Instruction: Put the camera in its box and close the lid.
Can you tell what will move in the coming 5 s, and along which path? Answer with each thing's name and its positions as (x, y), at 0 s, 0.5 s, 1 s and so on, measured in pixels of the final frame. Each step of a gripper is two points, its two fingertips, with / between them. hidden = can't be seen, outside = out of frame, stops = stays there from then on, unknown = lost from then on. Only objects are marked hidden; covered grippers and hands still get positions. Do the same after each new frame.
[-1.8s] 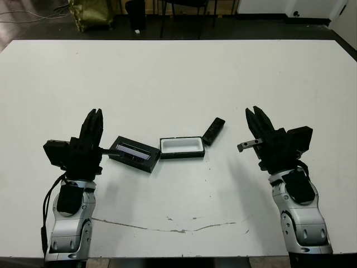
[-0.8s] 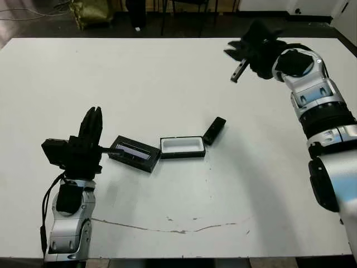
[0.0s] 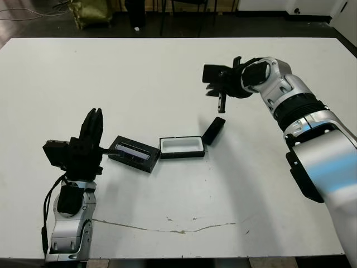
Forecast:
small black camera: (214, 131) (214, 131) (214, 132) (215, 132) (216, 132) (217, 133) (218, 135) (219, 137) (220, 139) stops
right gripper: (205, 95)/(206, 88) (208, 114)/(208, 108) (209, 118)/(209, 113) (212, 118)/(212, 113) (216, 118)/(216, 112) (219, 120)/(219, 114) (222, 123)/(223, 117) (225, 126)/(226, 120) (228, 129)/(228, 124) (232, 134)/(232, 128) (238, 140)/(238, 134)

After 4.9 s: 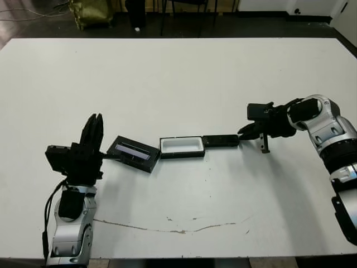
right gripper: (238, 138)/(238, 132) (238, 146)/(238, 140) (239, 148)/(239, 141) (237, 150)/(237, 143) (234, 154)/(233, 148) (231, 156)/(233, 146) (226, 151)/(235, 134) (220, 147)/(237, 121) (212, 147)/(238, 121) (206, 146)/(240, 124) (208, 143)/(242, 126)

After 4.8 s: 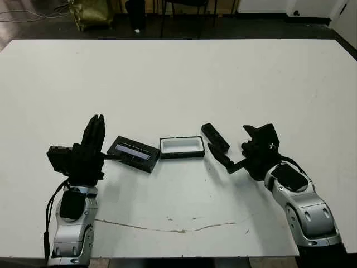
small black camera: (215, 138) (215, 138) (215, 138) (215, 138) (215, 138) (215, 138) (238, 119) (232, 88) (208, 113) (200, 126) (193, 135)
right gripper: (208, 143)/(243, 126) (209, 142)/(242, 127) (207, 145)/(240, 129) (206, 147)/(236, 132) (210, 147)/(230, 137) (216, 146)/(227, 138) (239, 127)/(250, 119) (236, 97)/(246, 85) (215, 119)/(217, 104) (209, 131)/(208, 116) (203, 139)/(201, 126)

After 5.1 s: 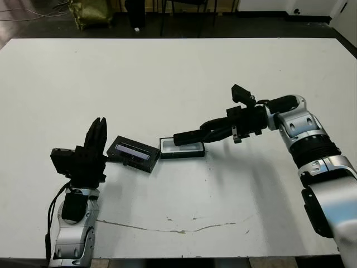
small black camera: (192, 137) (189, 139) (186, 140) (182, 141) (180, 141) (180, 139) (184, 142) (183, 145) stops
right gripper: (202, 141)/(200, 127) (199, 142)/(197, 129) (195, 143)/(192, 130) (192, 143)/(189, 130) (190, 143)/(187, 130) (190, 142)/(188, 128) (193, 145)/(191, 132) (193, 148)/(191, 135) (189, 149)/(187, 136) (187, 150)/(185, 136) (186, 149)/(185, 128)

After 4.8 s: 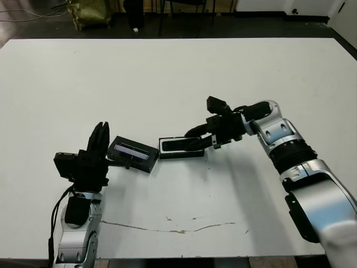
black box lid: (133, 154) (133, 154) (133, 154) (133, 154) (133, 154) (133, 154) (133, 154) (132, 157) (131, 161) (132, 166) (133, 171)
left gripper: (102, 122)/(107, 122) (102, 122)/(108, 122) (102, 121)/(107, 121) (96, 83)/(101, 86) (107, 79)/(111, 84) (128, 117)/(129, 122) (125, 130)/(125, 134) (120, 137)/(118, 142) (118, 144)/(116, 149) (120, 149)/(119, 155) (118, 159)/(116, 164)
right gripper: (185, 150)/(184, 136) (186, 149)/(185, 118) (197, 102)/(219, 68) (225, 110)/(239, 95) (244, 119)/(252, 115) (247, 119)/(255, 115) (248, 120)/(256, 116) stops

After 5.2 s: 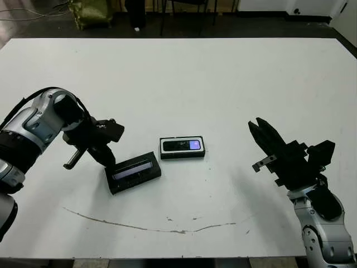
left gripper: (115, 163)/(113, 169) (113, 166)/(112, 171) (112, 168)/(111, 174) (108, 168)/(106, 174) (85, 142)/(85, 147) (79, 110)/(92, 127) (87, 108)/(110, 144) (96, 122)/(120, 165) (106, 138)/(127, 180) (112, 150)/(131, 190) (114, 153)/(131, 193)
right gripper: (249, 122)/(256, 118) (249, 122)/(256, 118) (249, 122)/(256, 118) (248, 123)/(256, 120) (246, 124)/(254, 120) (246, 125)/(253, 121) (245, 126)/(253, 122) stops

